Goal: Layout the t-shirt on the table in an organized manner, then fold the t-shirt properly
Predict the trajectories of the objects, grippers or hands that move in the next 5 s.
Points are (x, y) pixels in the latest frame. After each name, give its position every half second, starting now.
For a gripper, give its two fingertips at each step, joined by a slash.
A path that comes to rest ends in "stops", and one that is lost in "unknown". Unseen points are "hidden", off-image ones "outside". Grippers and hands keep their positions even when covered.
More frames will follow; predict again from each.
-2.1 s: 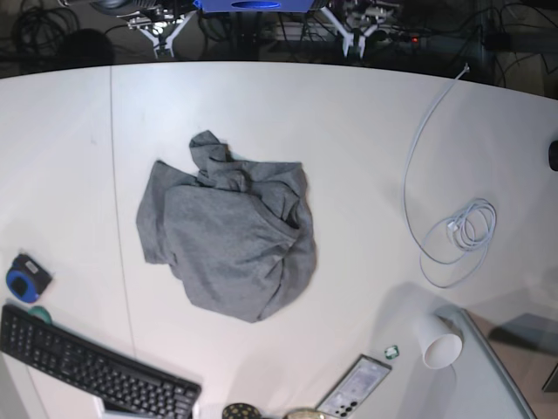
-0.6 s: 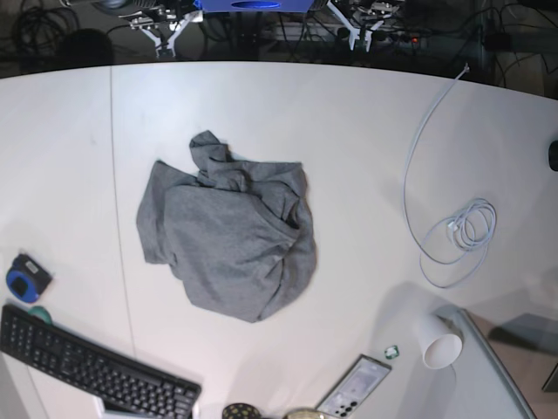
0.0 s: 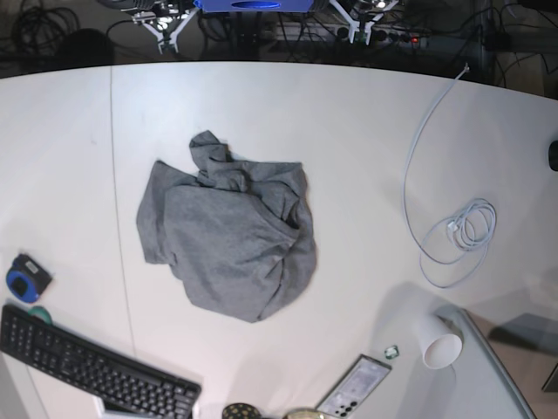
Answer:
robot's left gripper: (350, 9)/(350, 9) (368, 13)/(368, 13) (385, 10)/(385, 10) (397, 82)/(396, 82) (442, 155)/(442, 155) (457, 182)/(440, 181) (456, 179)/(439, 179) (453, 165)/(437, 165) (401, 190)/(396, 189) (343, 226)/(298, 206) (249, 217)/(202, 179)
robot's right gripper: (178, 11)/(177, 11) outside (127, 18)/(126, 18) (125, 121)/(125, 121) (243, 185)/(223, 198) (254, 196)/(224, 218) (231, 207)/(226, 211) (239, 199)/(237, 201) (216, 208)/(214, 210) (122, 276)/(120, 277) (126, 274)/(124, 275)

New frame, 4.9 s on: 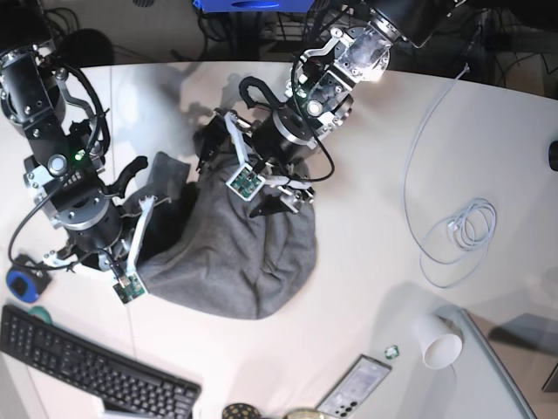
gray t-shirt: (228, 235) (227, 235) (228, 230) (228, 237) (235, 299) (265, 350) (280, 323) (283, 263) (285, 241) (287, 239) (286, 236)
robot's left gripper: (253, 212)/(208, 175) (242, 212)/(200, 174) (270, 226)/(268, 224) (323, 312)/(321, 310) (331, 405)/(329, 404) outside (350, 410)/(347, 408) (350, 222)/(348, 221) (314, 146)/(312, 145) (338, 145)/(336, 143) (350, 139)/(348, 137)
robot's right gripper: (127, 276)/(125, 277) (126, 273)/(124, 274) (128, 254)/(126, 255) (136, 282)/(134, 283) (120, 393)/(119, 394) outside (58, 413)/(57, 414) (15, 248)/(15, 248) (54, 211)/(53, 211) (208, 175)/(184, 195) (237, 152)/(222, 167)

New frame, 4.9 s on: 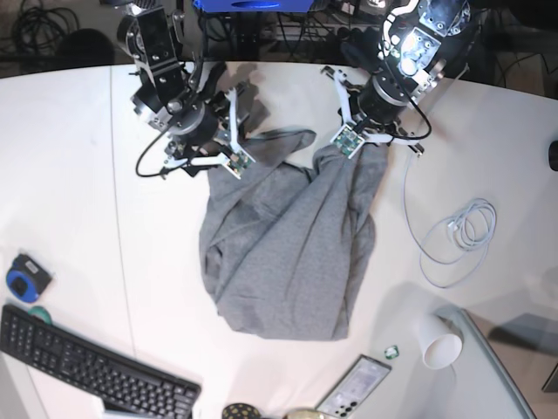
gray t-shirt: (289, 238) (278, 224) (267, 211) (254, 205) (246, 203) (261, 194) (249, 210) (240, 217) (237, 217) (237, 217) (234, 222)
robot's left gripper: (348, 143)/(347, 141) (351, 121)/(349, 119) (347, 146)/(319, 121) (360, 234)/(331, 211) (342, 244)/(320, 229) (355, 183)/(354, 182) (331, 229)/(311, 215) (440, 216)/(400, 202) (454, 170)/(416, 153) (451, 166)/(413, 149) (395, 160)/(358, 141)
robot's right gripper: (240, 146)/(218, 167) (198, 173)/(196, 175) (124, 190)/(122, 191) (88, 209)/(76, 218) (194, 206)/(171, 224) (158, 185)/(157, 186) (129, 239)/(128, 240) (143, 219)/(97, 231) (174, 144)/(135, 144) (191, 146)/(159, 141) (147, 154)/(145, 154)

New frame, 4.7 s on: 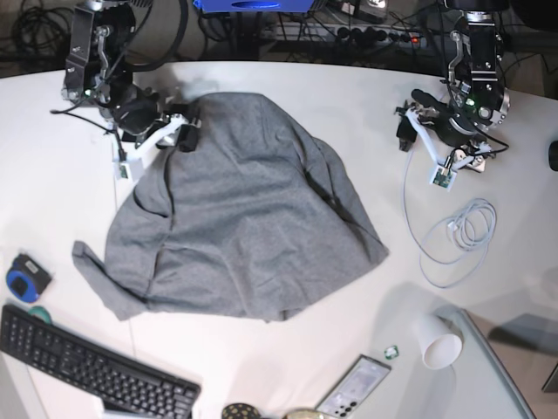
gray t-shirt: (237, 217) (233, 225) (228, 232) (223, 240) (235, 261) (230, 248) (215, 234) (201, 228) stops
robot's left gripper: (442, 166)/(404, 149) (351, 149)/(315, 124) (315, 175)/(278, 152) (302, 176)/(299, 174) (369, 212)/(365, 210) (388, 187)/(362, 168) (415, 186)/(388, 166) (354, 194)/(327, 172) (417, 191)/(390, 172) (441, 211)/(410, 193) (473, 187)/(443, 172)
robot's right gripper: (188, 150)/(170, 147) (138, 172)/(137, 173) (137, 181)/(136, 181) (113, 217)/(111, 217) (107, 254)/(106, 254) (119, 225)/(118, 225) (66, 224)/(64, 225) (47, 228)/(45, 228) (23, 235)/(22, 235) (47, 238)/(29, 235) (168, 183)/(134, 193)

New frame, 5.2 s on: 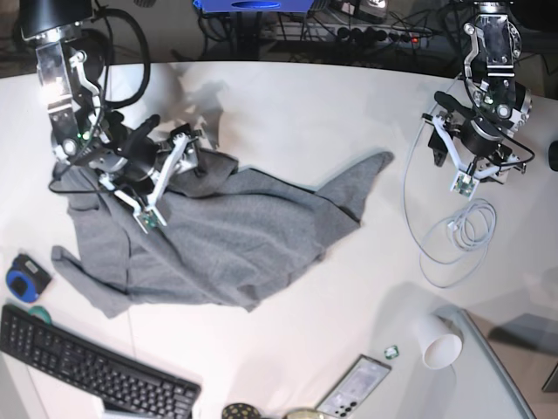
gray t-shirt: (200, 224) (200, 224) (200, 224) (200, 224) (200, 223) (199, 219) (198, 213) (196, 209) (195, 204) (192, 200) (189, 198)
robot's left gripper: (472, 180)/(442, 165) (471, 179)/(441, 165) (470, 175)/(441, 161) (470, 174)/(441, 160) (470, 173)/(440, 159) (468, 173)/(439, 158) (470, 175)/(440, 160) (473, 176)/(444, 161) (456, 170)/(425, 156) (414, 176)/(385, 174) (382, 157)/(355, 156)
robot's right gripper: (199, 181)/(165, 194) (202, 190)/(170, 200) (198, 178)/(197, 178) (218, 185)/(189, 194) (204, 184)/(202, 185) (189, 114)/(188, 114) (153, 101)/(126, 104) (108, 153)/(91, 136) (132, 161)/(122, 151) (116, 141)/(115, 140) (108, 141)/(107, 141)

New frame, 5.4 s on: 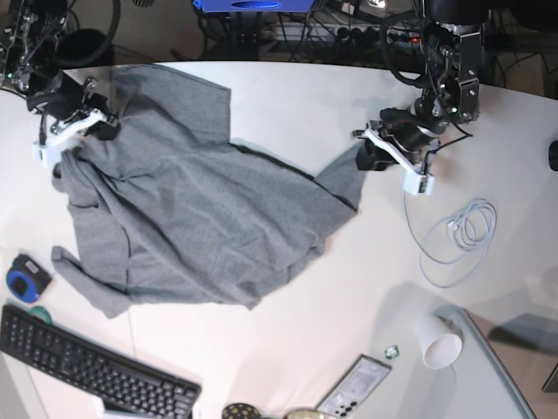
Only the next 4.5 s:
gray t-shirt: (189, 198) (189, 197) (183, 189) (185, 185) (192, 183) stops
robot's left gripper: (367, 165)/(360, 164) (378, 178)/(376, 177) (405, 201)/(403, 200) (416, 174)/(396, 159) (427, 176)/(394, 169) (379, 133)/(356, 139) (357, 154)/(338, 164) (395, 127)/(378, 139) (399, 146)/(384, 161) (391, 167)/(378, 183)
robot's right gripper: (108, 141)/(107, 141) (104, 147)/(103, 147) (52, 148)/(51, 148) (76, 133)/(75, 133) (83, 132)/(82, 132) (77, 133)/(76, 133) (71, 134)/(70, 134) (71, 131)/(70, 131) (67, 131)/(66, 131) (62, 132)/(61, 132)

